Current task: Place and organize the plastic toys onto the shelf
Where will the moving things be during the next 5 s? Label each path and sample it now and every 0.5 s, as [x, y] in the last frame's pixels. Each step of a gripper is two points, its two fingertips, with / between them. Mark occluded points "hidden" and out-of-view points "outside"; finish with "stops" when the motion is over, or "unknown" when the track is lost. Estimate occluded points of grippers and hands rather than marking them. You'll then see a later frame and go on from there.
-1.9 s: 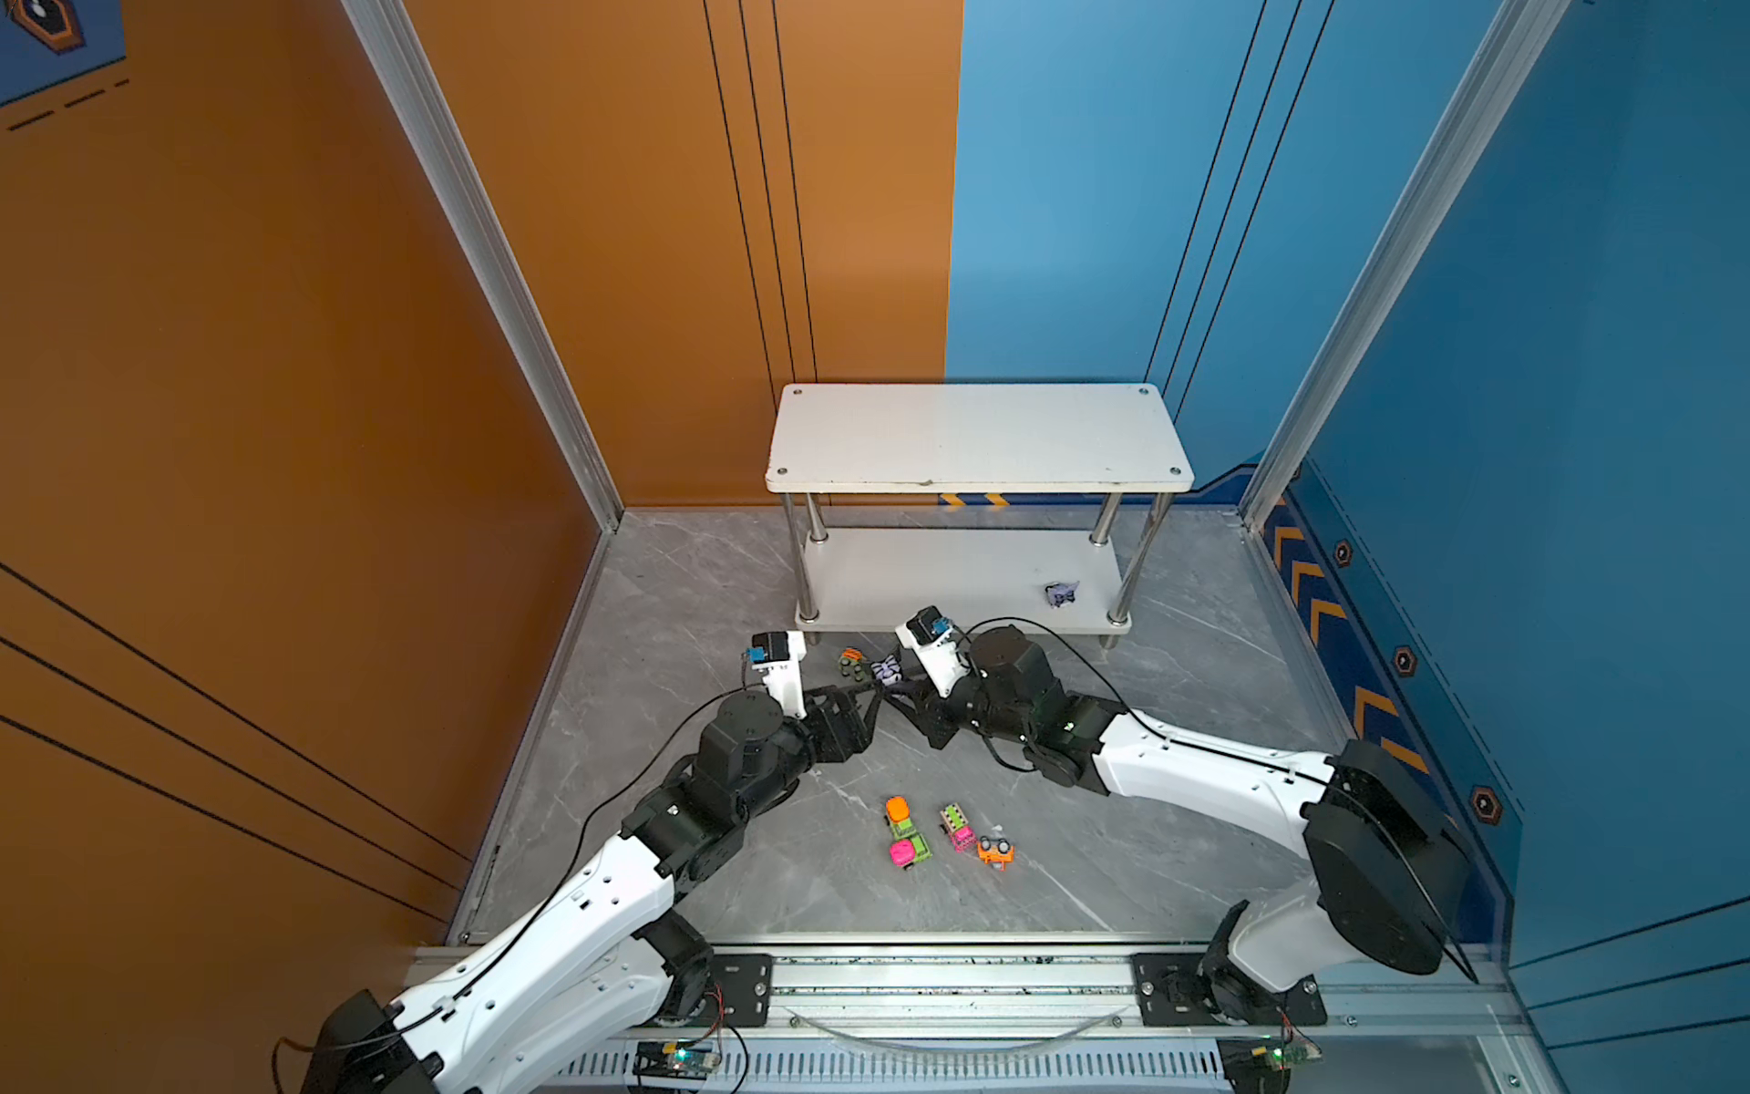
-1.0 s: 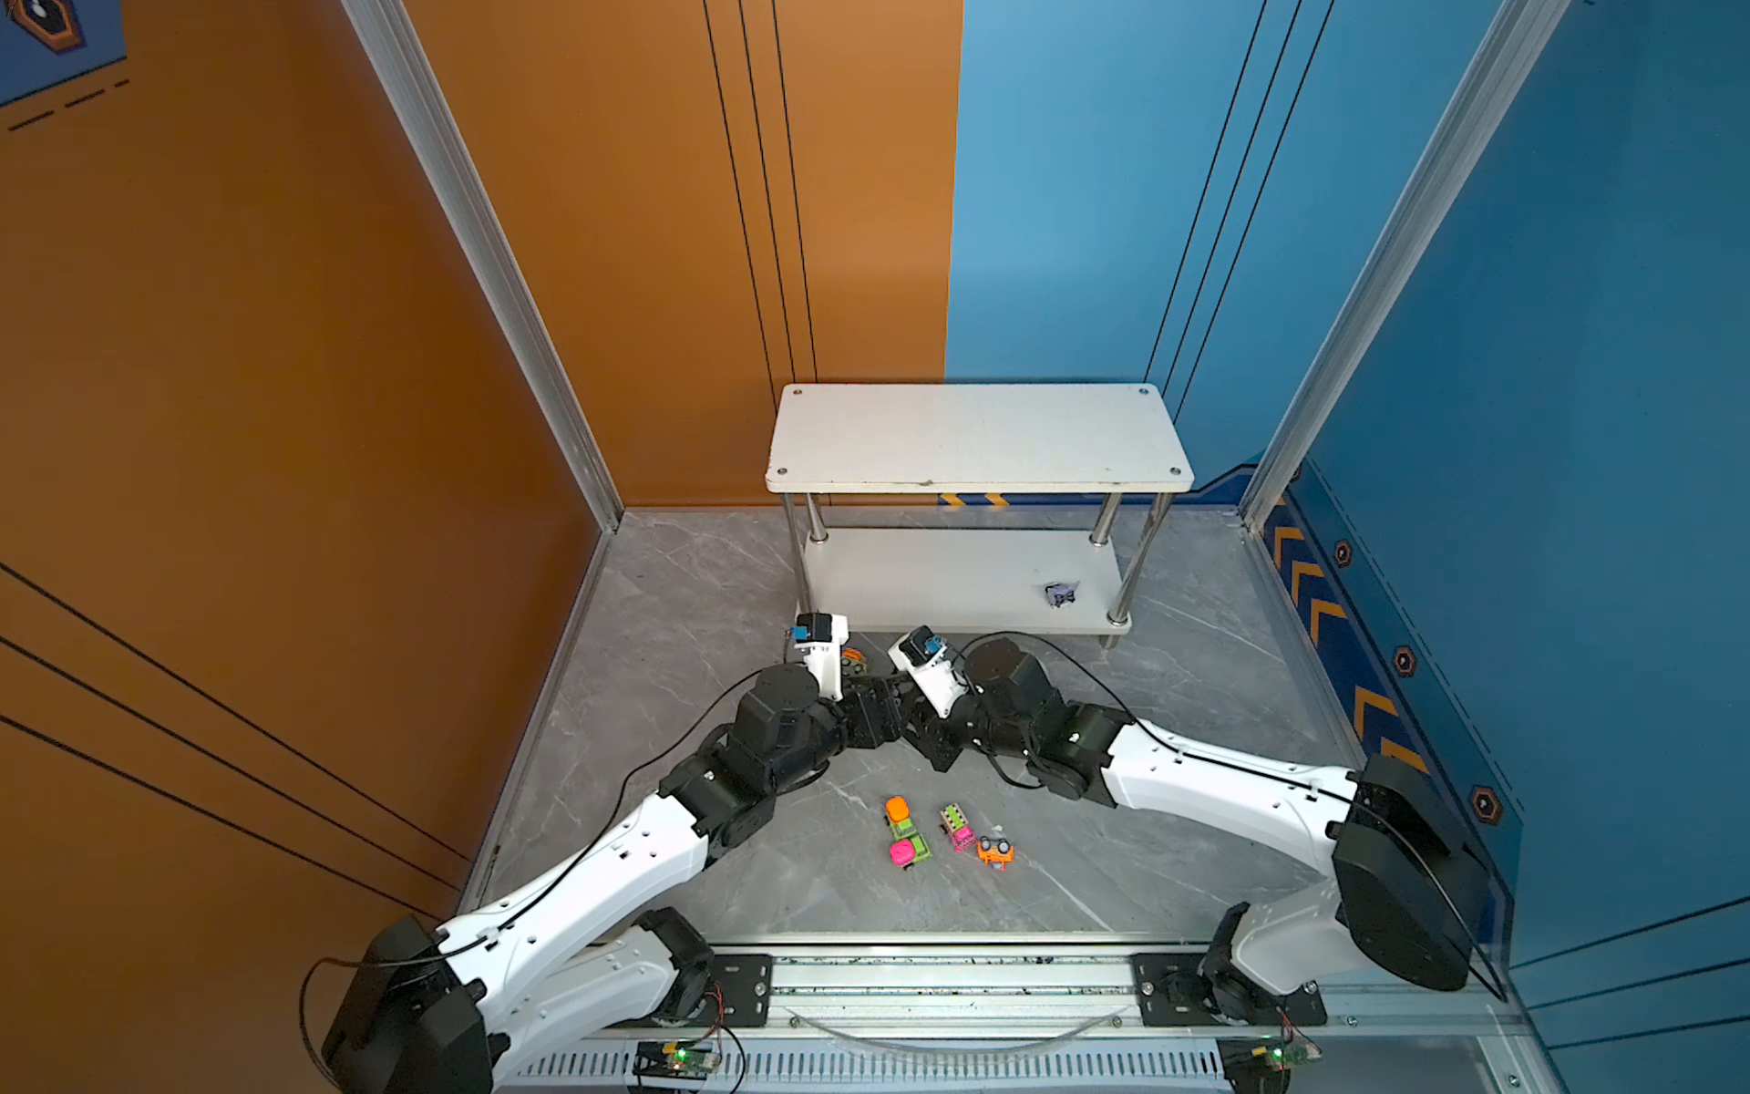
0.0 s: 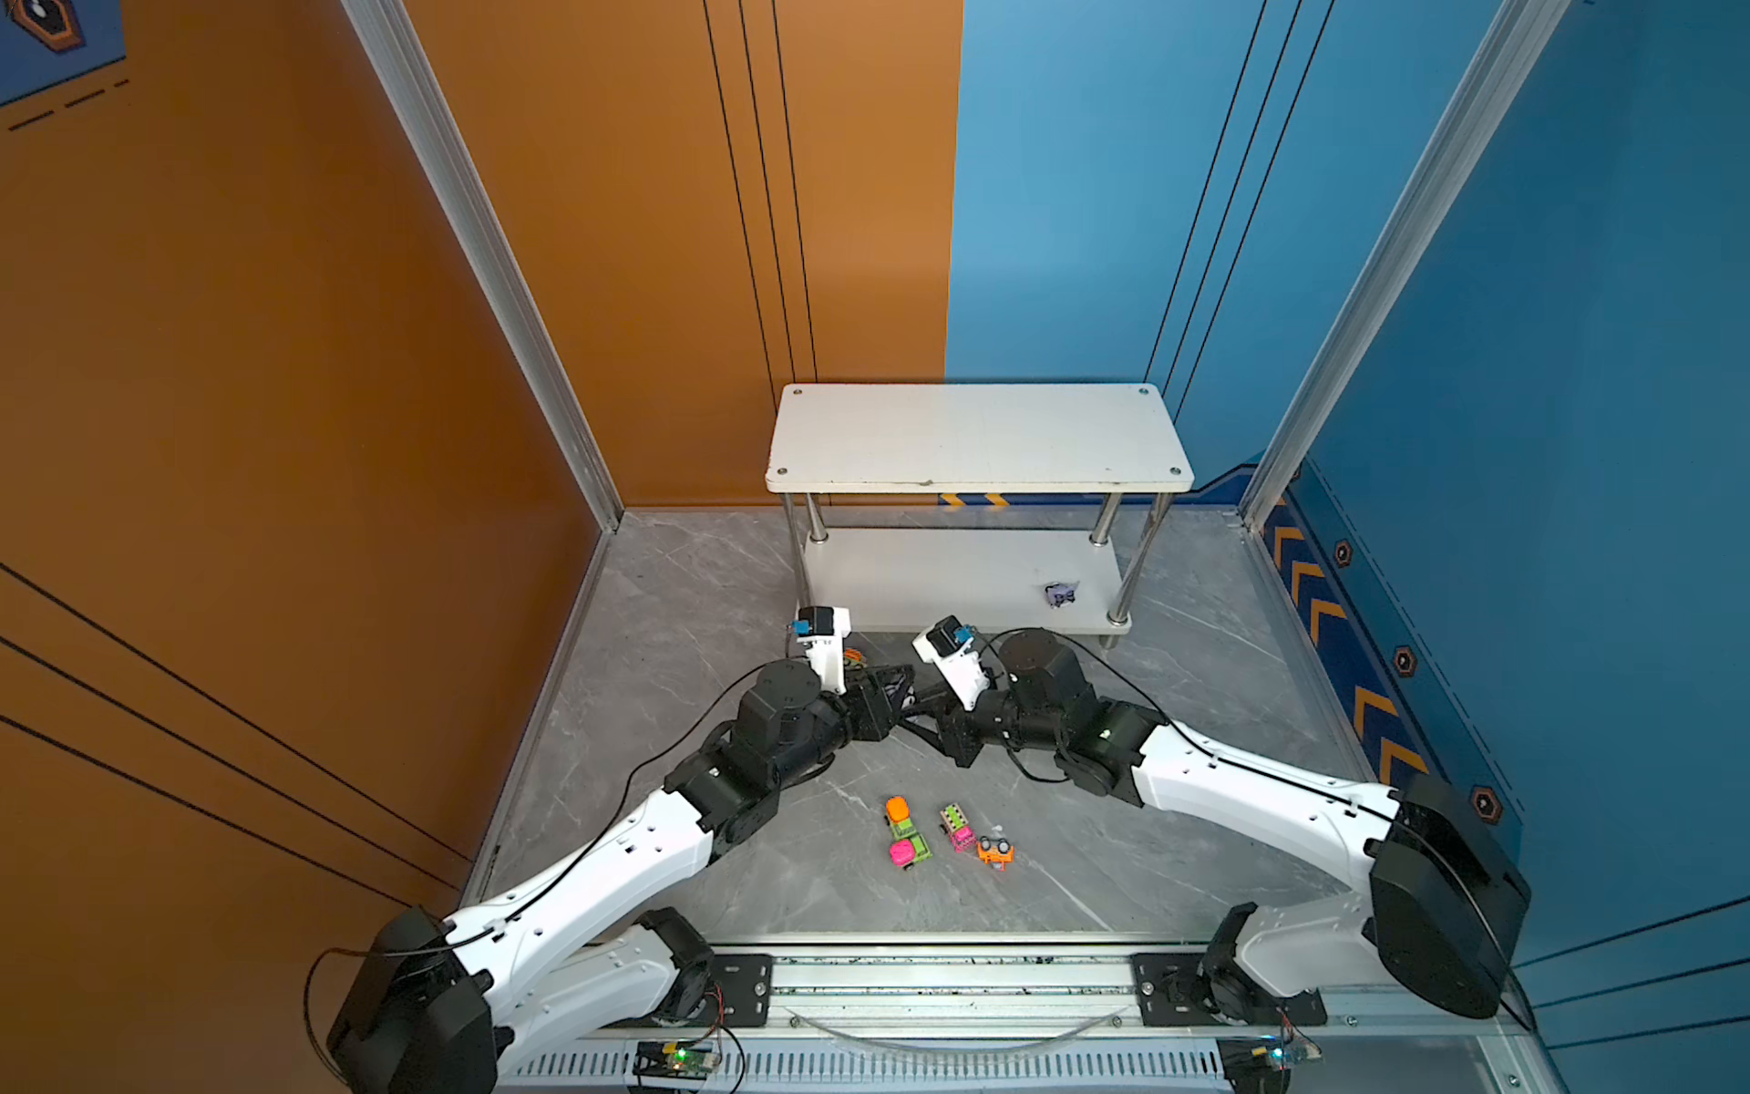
robot's left gripper: [896, 674]/[916, 673] [902, 678]/[921, 679] [894, 678]/[914, 679] [884, 693]/[905, 701] [932, 700]/[952, 710] [954, 717]/[973, 726] [953, 717]/[974, 726] [938, 713]/[987, 732] [923, 672]/[989, 692] [856, 647]/[921, 654] [845, 660]/[907, 666]
robot's right gripper: [897, 715]/[907, 703] [902, 706]/[912, 694] [897, 713]/[915, 692] [960, 686]/[985, 672] [1007, 684]/[1034, 672] [1011, 692]/[1038, 681] [1008, 696]/[1035, 685] [1008, 694]/[1036, 684] [1012, 697]/[1049, 685] [968, 765]/[1020, 725] [941, 743]/[977, 702]

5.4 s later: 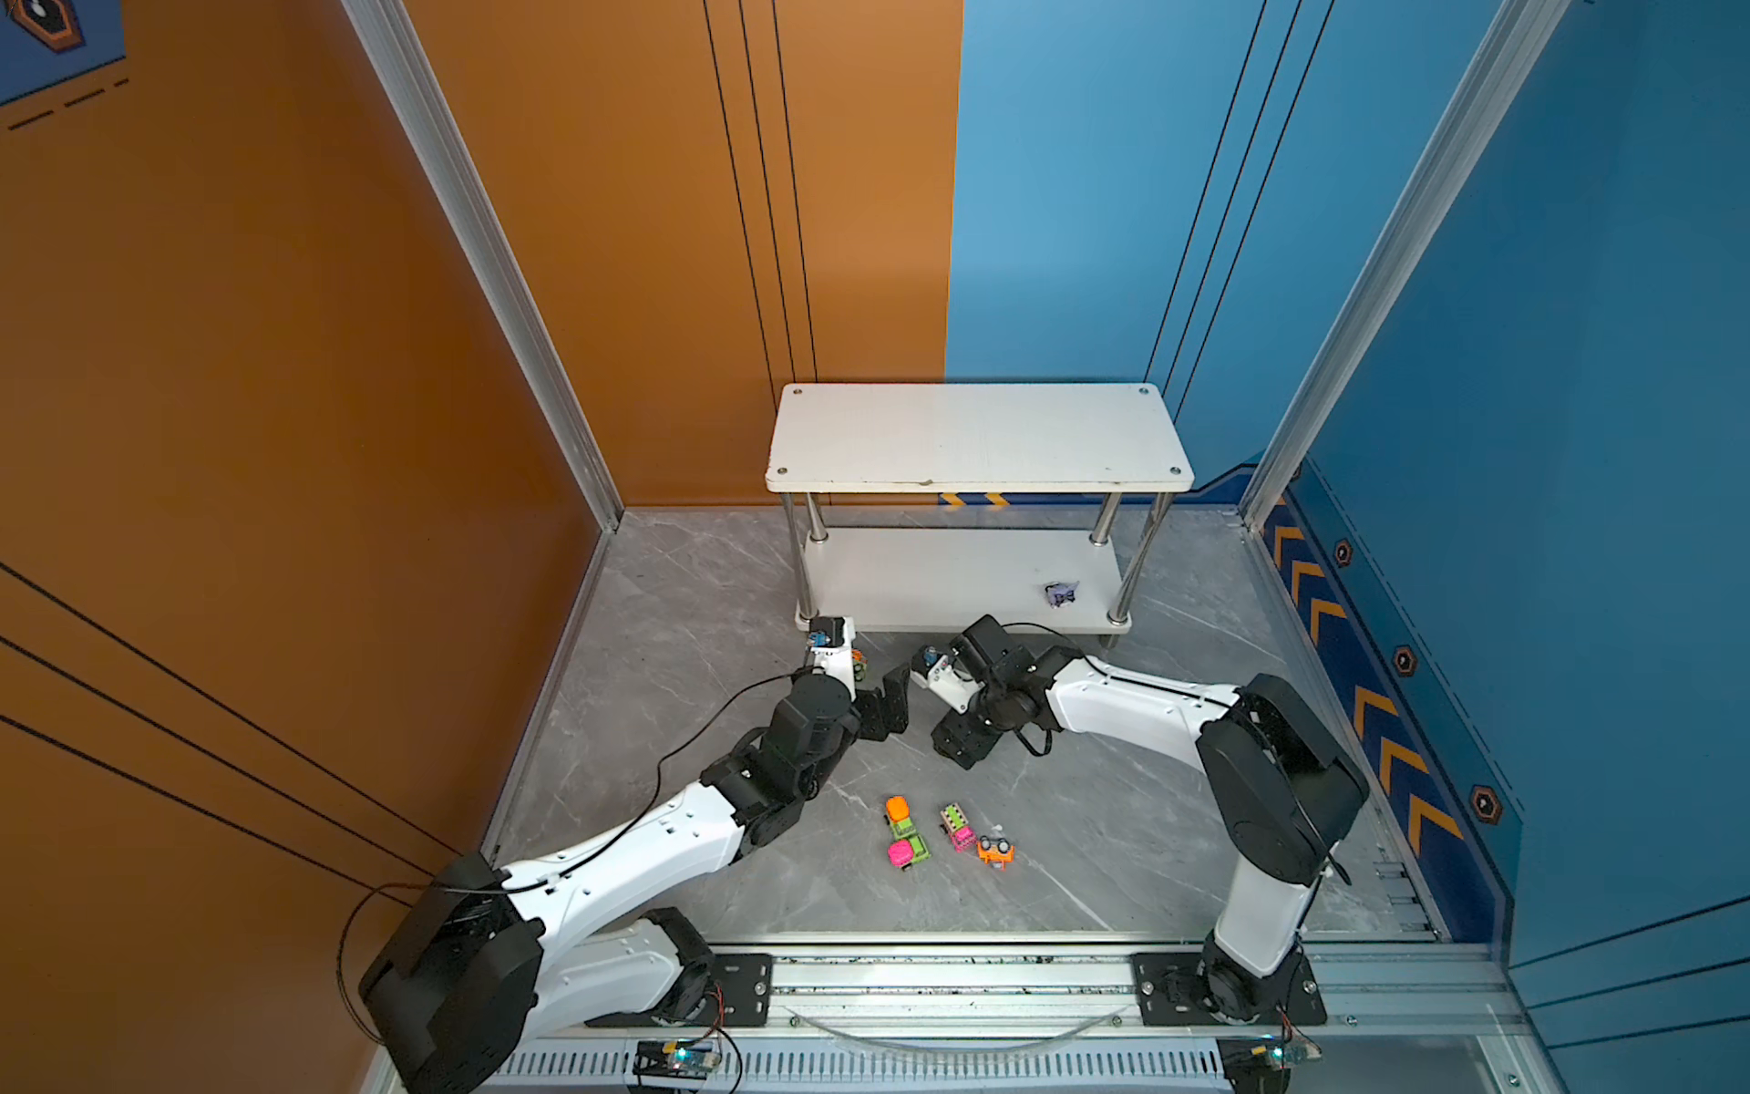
robot's right gripper: [938, 749]/[967, 712] [939, 747]/[959, 721] [953, 722]/[969, 708] [980, 592]/[1002, 584] stops

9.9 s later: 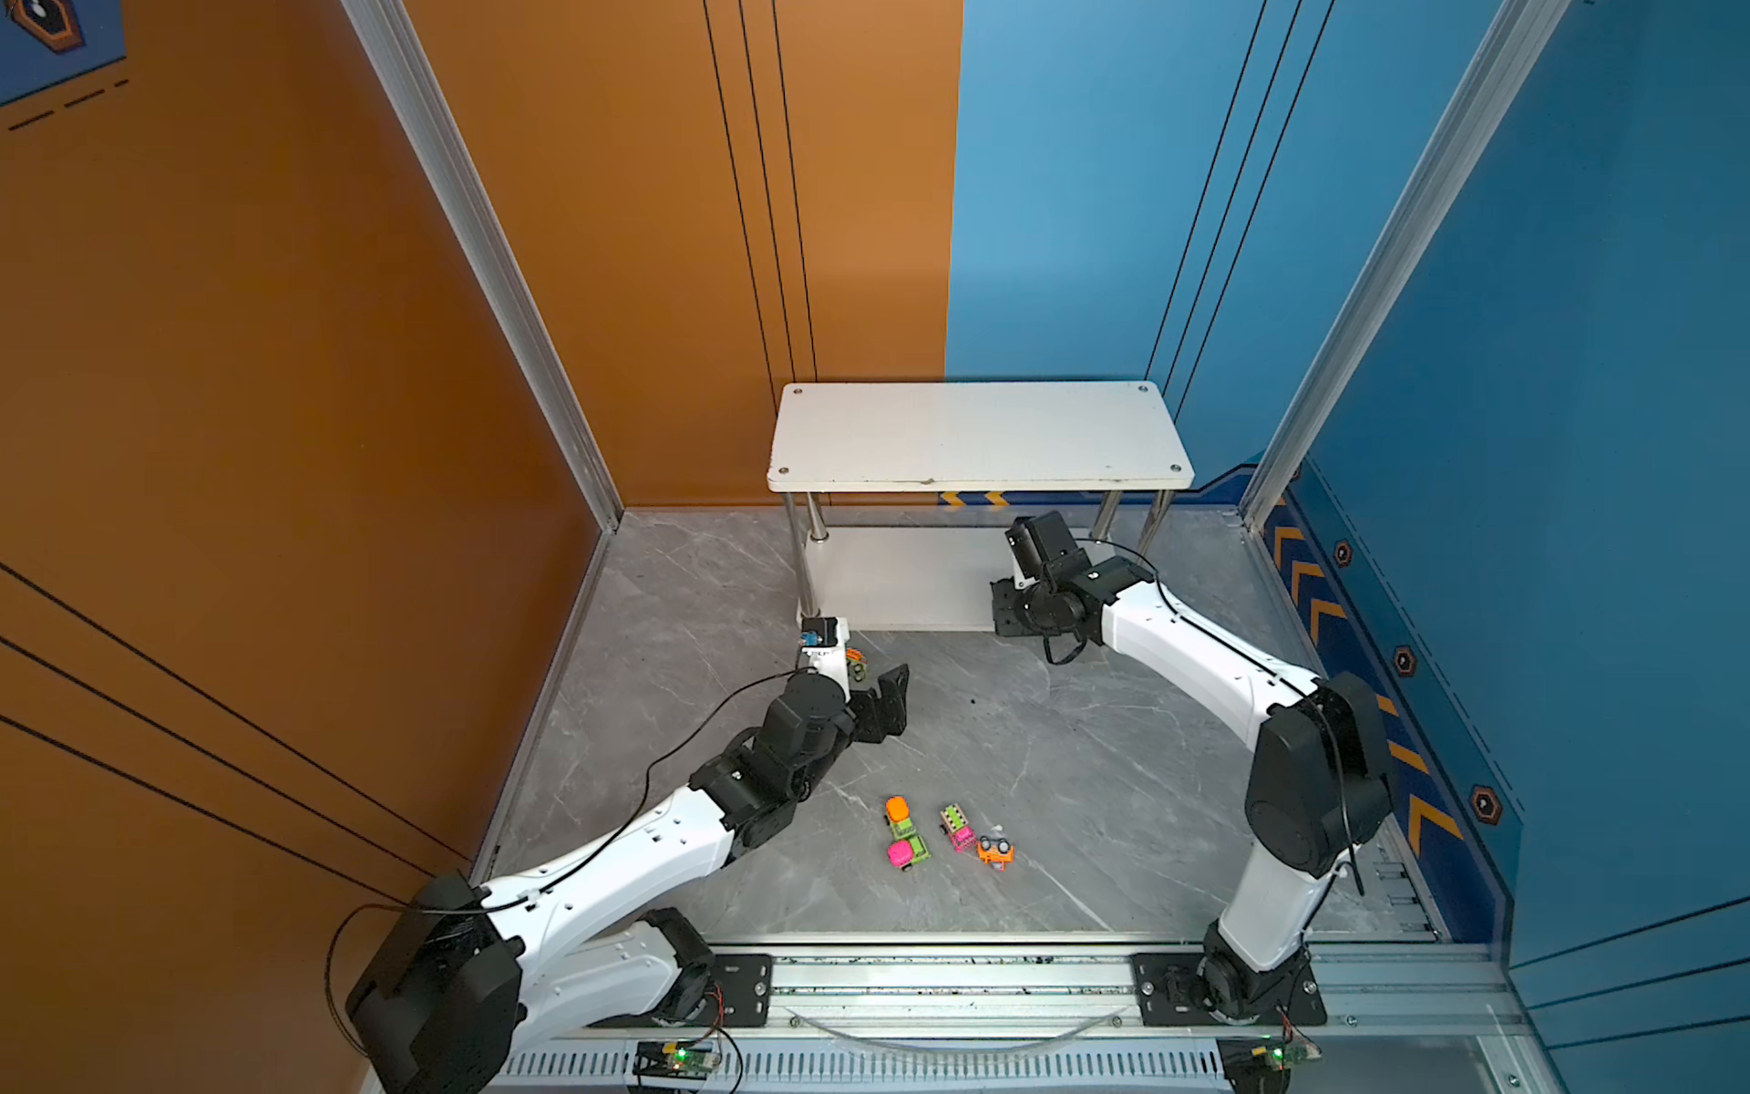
robot's left gripper: [847, 668]/[907, 671] [847, 669]/[907, 672] [848, 673]/[909, 676] [848, 673]/[909, 676] [849, 670]/[910, 674] [850, 670]/[911, 673] [776, 691]/[834, 680] [691, 786]/[756, 759] [714, 793]/[767, 767] [765, 760]/[784, 752] [835, 772]/[859, 767]
robot's right gripper: [1002, 613]/[1016, 612] [1002, 619]/[1004, 619] [992, 595]/[994, 595] [987, 593]/[988, 593] [982, 589]/[983, 589] [980, 587]/[981, 587] [987, 631]/[988, 631] [997, 670]/[999, 669] [1005, 667]/[1007, 667] [1021, 665]/[1022, 665] [1030, 668]/[1031, 668]

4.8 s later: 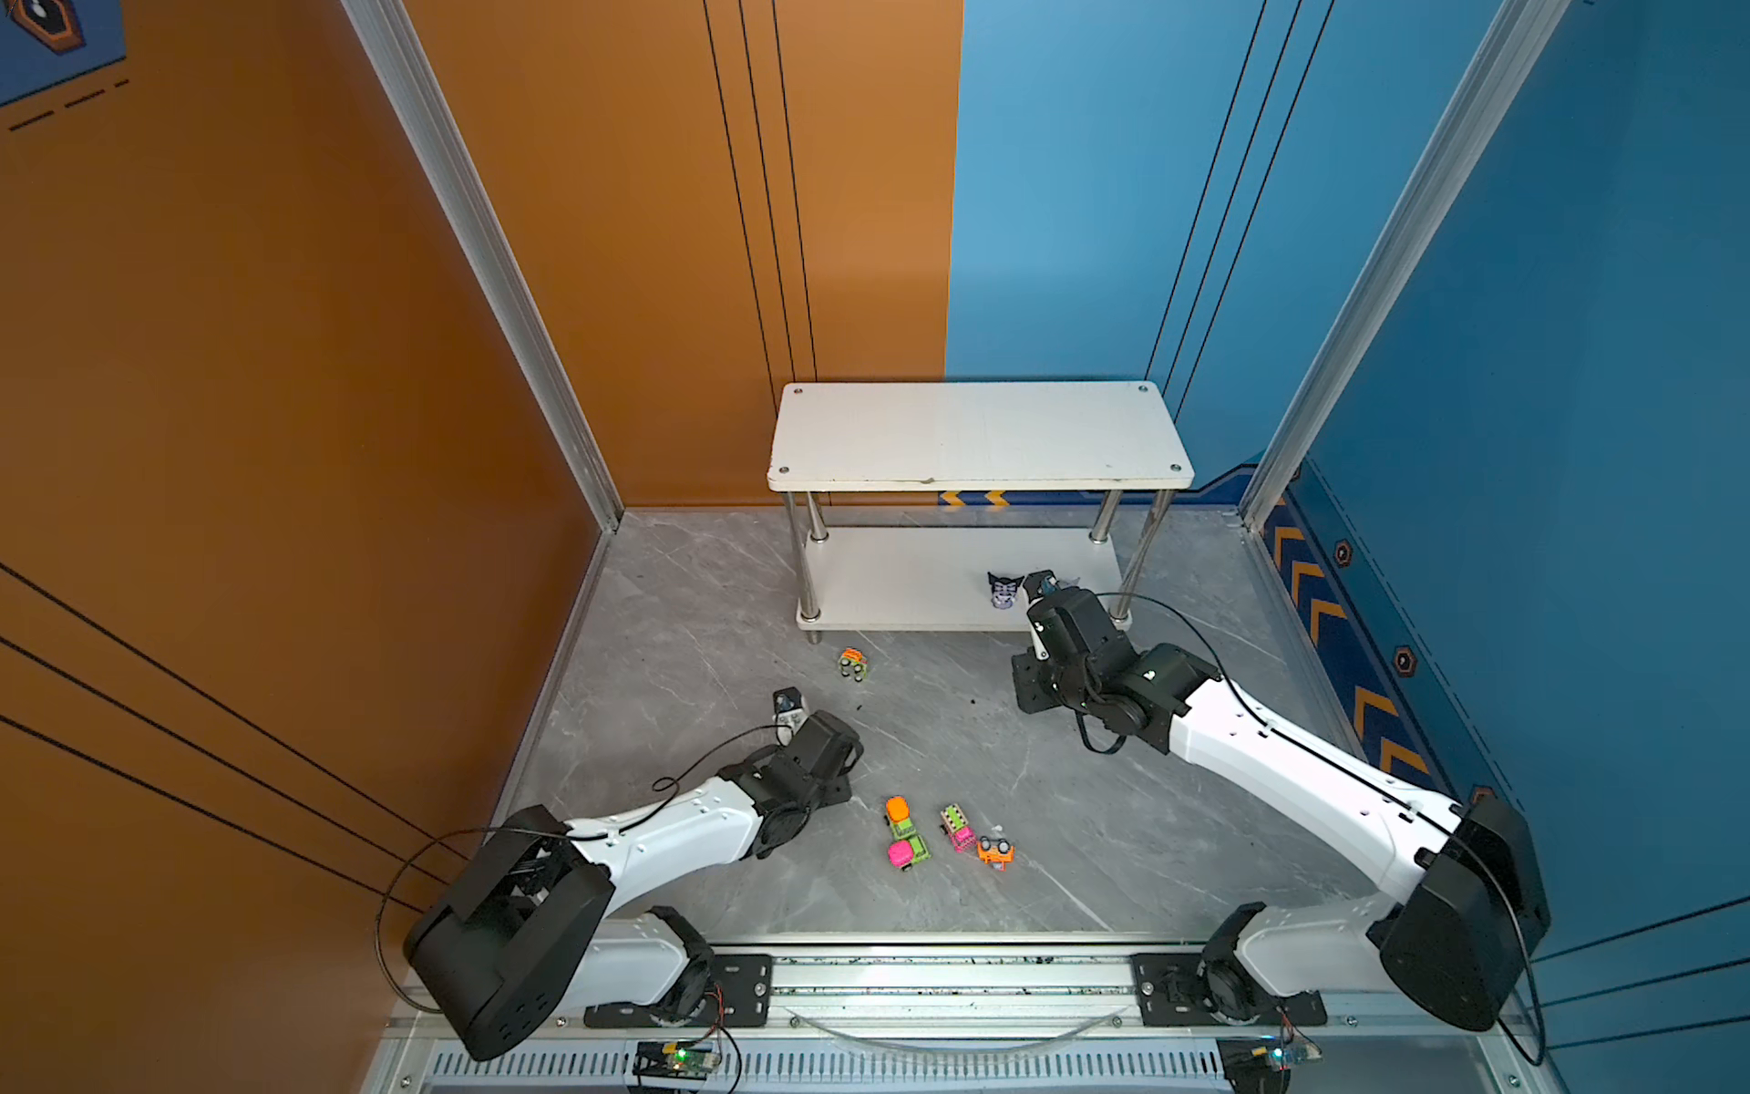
small black and purple figurine: hidden hidden hidden [908, 774] [908, 774] [906, 746] [905, 738] [905, 738] [911, 731] [922, 718] [931, 714]
robot's left gripper: [809, 771]/[832, 765] [874, 770]/[898, 767] [892, 758]/[939, 753] [835, 717]/[865, 709] [808, 733]/[826, 727] [812, 734]/[830, 728] [864, 708]/[872, 705] [904, 691]/[905, 691] [898, 700]/[899, 700] [907, 712]/[907, 712] [926, 681]/[927, 681]
robot's right gripper: [1026, 664]/[1027, 664] [1037, 676]/[1038, 676] [1049, 682]/[1050, 682] [974, 748]/[975, 747] [919, 809]/[920, 808] [912, 773]/[913, 773] [935, 731]/[936, 730] [926, 773]/[927, 773] [903, 765]/[904, 765] [948, 718]/[949, 718] [964, 729]/[970, 728]

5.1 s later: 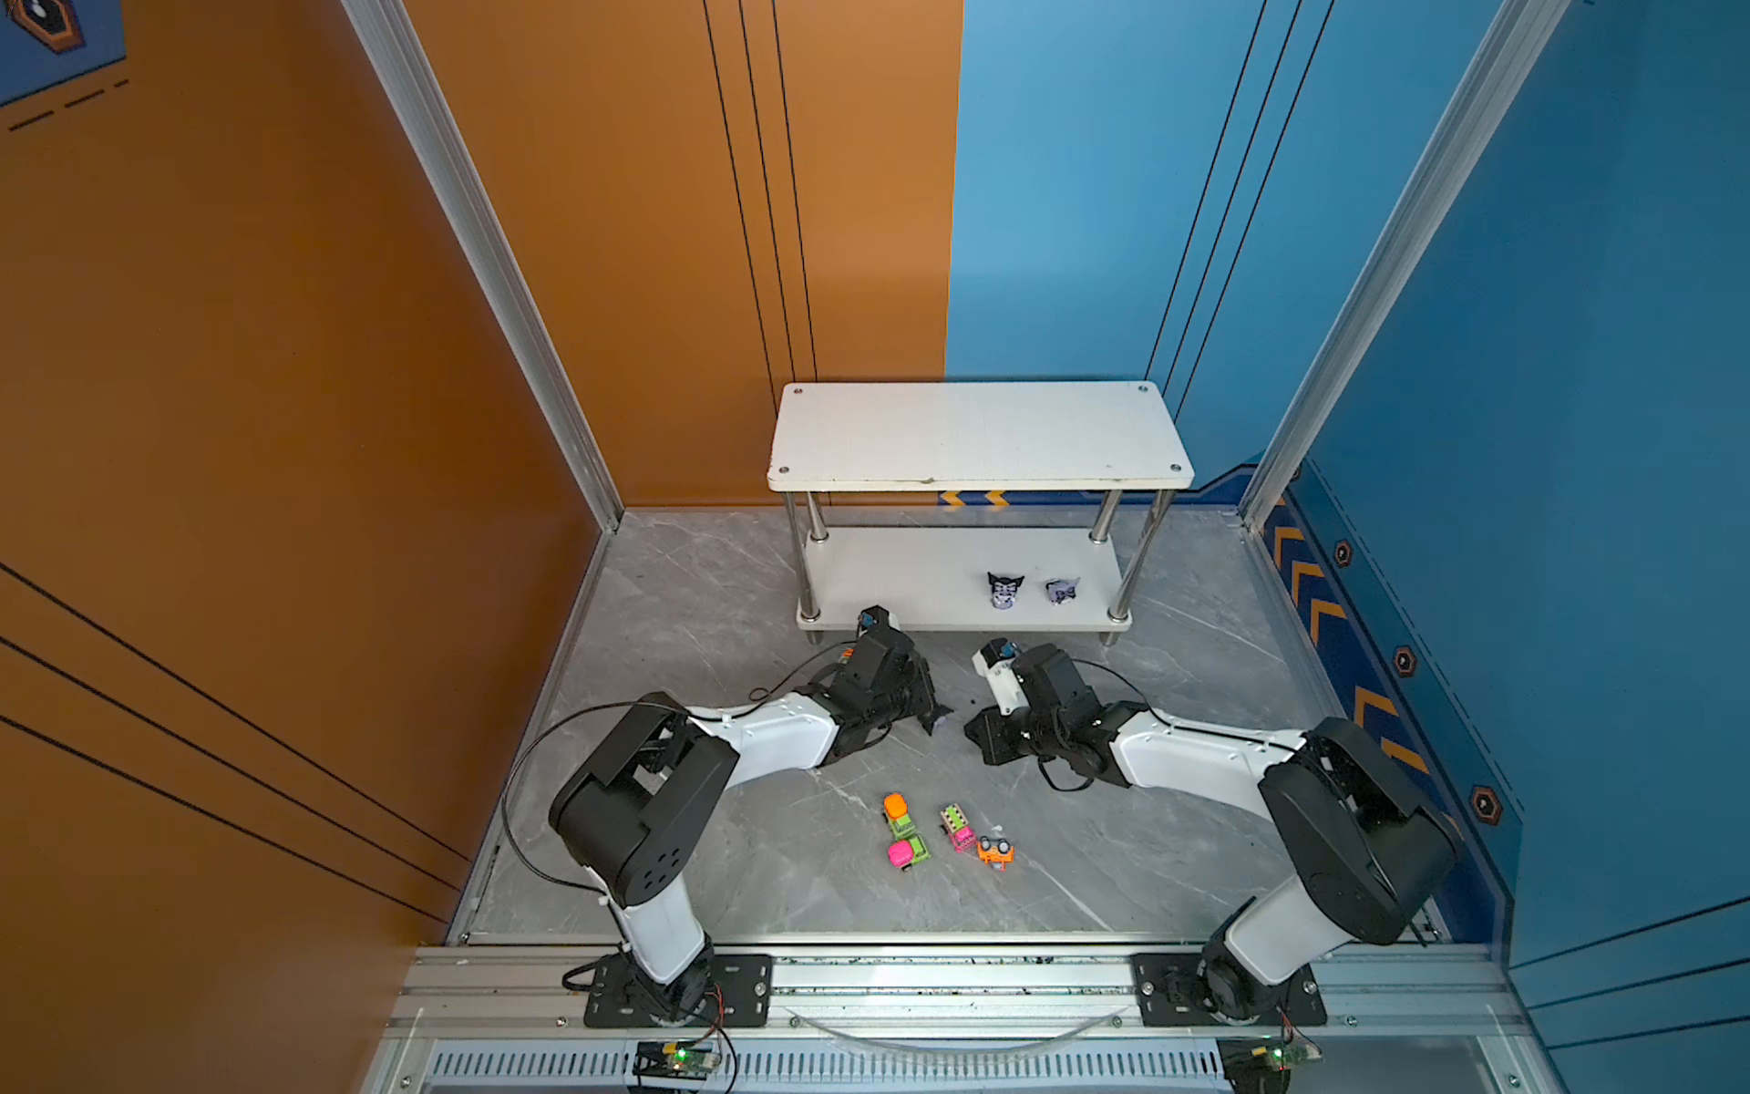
small black and purple figurine: [932, 714] [932, 711] [913, 697] [907, 706] [903, 706] [889, 707] stops
robot's left gripper: [928, 682]/[929, 682] [920, 690]/[921, 690] [900, 690]/[901, 690] [889, 705]/[890, 705] [881, 700]/[882, 700] [881, 704]/[882, 704] [855, 705]/[856, 704] [844, 707]/[845, 706] [861, 686]/[862, 686] [860, 686]/[861, 686] [855, 717]/[881, 711]
robot's right gripper: [966, 732]/[970, 730] [966, 733]/[970, 732] [963, 727]/[967, 726] [938, 701]/[944, 700] [921, 706]/[925, 705] [901, 684]/[905, 683] [867, 690]/[870, 688] [891, 689]/[894, 687] [889, 726]/[892, 725] [893, 710]/[896, 709] [902, 708]/[905, 707]

